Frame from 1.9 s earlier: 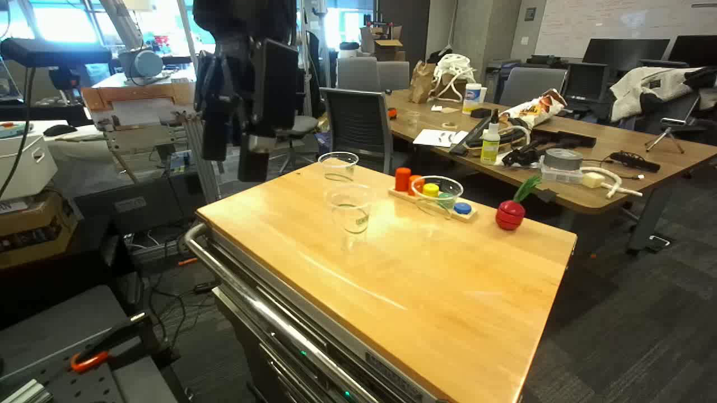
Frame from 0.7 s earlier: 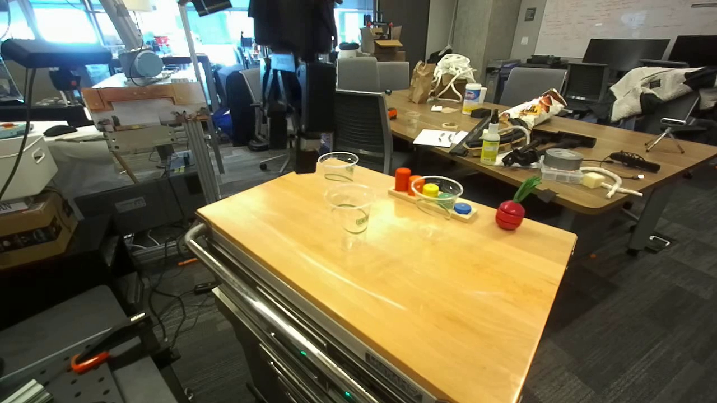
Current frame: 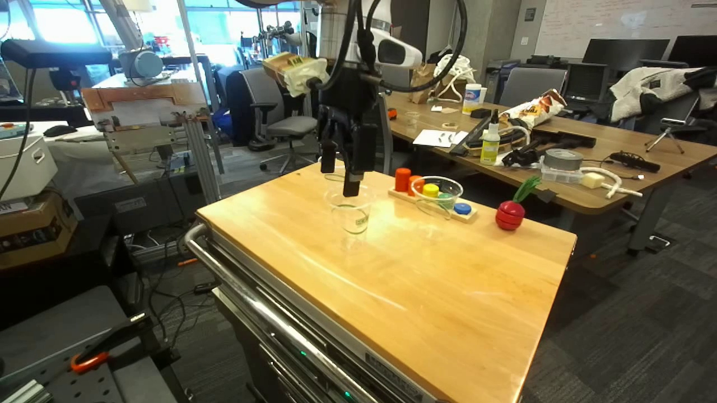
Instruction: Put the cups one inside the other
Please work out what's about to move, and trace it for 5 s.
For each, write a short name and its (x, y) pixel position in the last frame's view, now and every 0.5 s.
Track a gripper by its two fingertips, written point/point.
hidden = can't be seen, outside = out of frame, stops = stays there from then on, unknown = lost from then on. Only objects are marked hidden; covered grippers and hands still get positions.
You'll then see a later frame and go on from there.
clear plastic cup: (352, 218) (351, 218) (343, 219) (337, 201) (348, 152) (381, 121) (412, 125) (433, 139) (435, 145) (433, 171) (432, 204)
gripper: (349, 195)/(327, 173) (355, 210)/(336, 191) (342, 225)/(336, 217) (340, 206)/(339, 204) (335, 150)/(334, 149) (390, 106)/(389, 105) (420, 124)/(419, 123) (440, 138)/(438, 137) (441, 142)/(439, 140) (438, 168)/(436, 166) (454, 170)/(438, 156)

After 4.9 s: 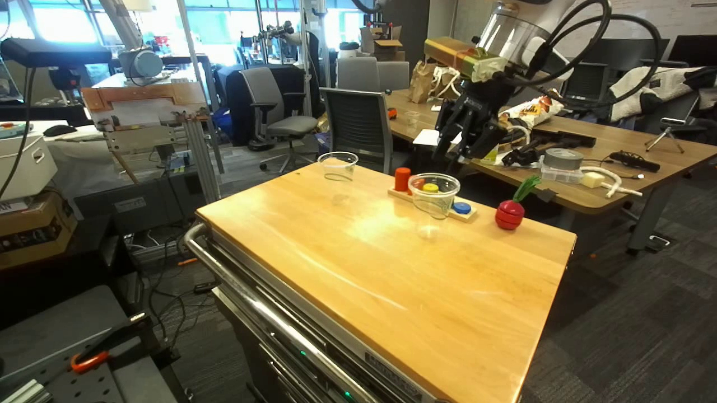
clear plastic cup: (338, 177) (338, 177) (338, 177) (338, 177) (338, 177) (338, 177) (338, 177) (345, 170) (360, 152) (389, 132) (434, 111)
gripper: (450, 174)/(437, 161) (491, 110)/(456, 96) (447, 91)/(419, 88) (376, 117)/(361, 109) (358, 153)/(346, 141) (346, 183)/(336, 169) (339, 183)/(335, 174) (340, 176)/(339, 174) (345, 165)/(345, 164) (401, 115)/(401, 113) (440, 99)/(440, 98)

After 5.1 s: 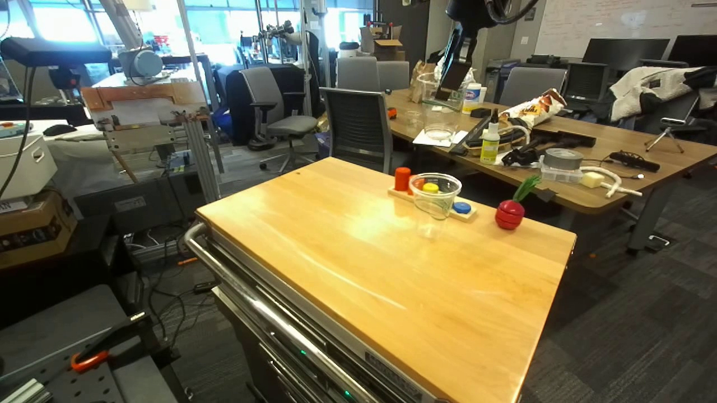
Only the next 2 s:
clear plastic cup: (440, 109) (436, 136) (432, 156) (431, 199) (431, 201)
gripper: (440, 102)/(440, 100) (434, 131)/(434, 129) (429, 149)/(429, 148) (428, 171)/(429, 159) (442, 135)/(439, 115)

